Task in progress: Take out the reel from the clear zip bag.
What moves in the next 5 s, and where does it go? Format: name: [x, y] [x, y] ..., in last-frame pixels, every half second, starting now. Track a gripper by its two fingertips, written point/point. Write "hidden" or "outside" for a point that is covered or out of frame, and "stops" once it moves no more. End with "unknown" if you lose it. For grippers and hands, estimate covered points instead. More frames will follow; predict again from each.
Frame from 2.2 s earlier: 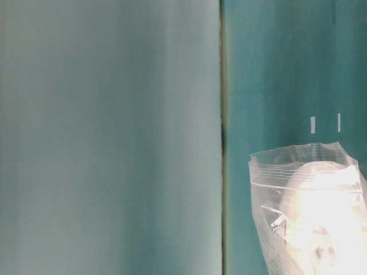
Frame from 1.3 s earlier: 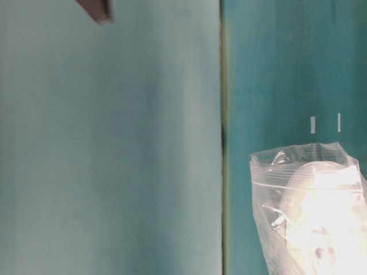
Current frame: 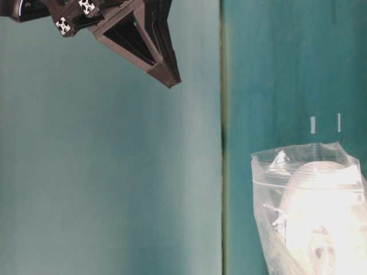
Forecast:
black robot gripper: [171, 87]/[180, 81] [171, 88]/[181, 81] [172, 87]/[182, 81] [174, 86]/[183, 80] [201, 86]/[209, 80] [250, 110]/[263, 91] [275, 154]/[294, 118] [293, 182]/[310, 145] [298, 193]/[318, 159] [303, 189]/[319, 166] [308, 180]/[319, 168]

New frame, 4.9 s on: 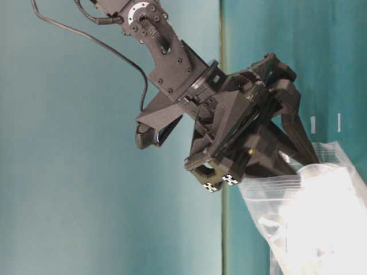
white component reel: [323, 237] [324, 229] [326, 222] [326, 201] [325, 172] [326, 140] [327, 102] [328, 87] [328, 75] [328, 58] [324, 43]
clear zip bag: [310, 211] [312, 210] [315, 209] [318, 209] stops
black robot gripper: [307, 183]/[319, 171] [309, 169]/[318, 159] [311, 156]/[316, 147] [313, 131]/[316, 121] [313, 99]/[316, 89] [313, 66]/[316, 57] [314, 30]/[316, 19] [311, 15]/[314, 7] [308, 5]/[311, 0] outside outside

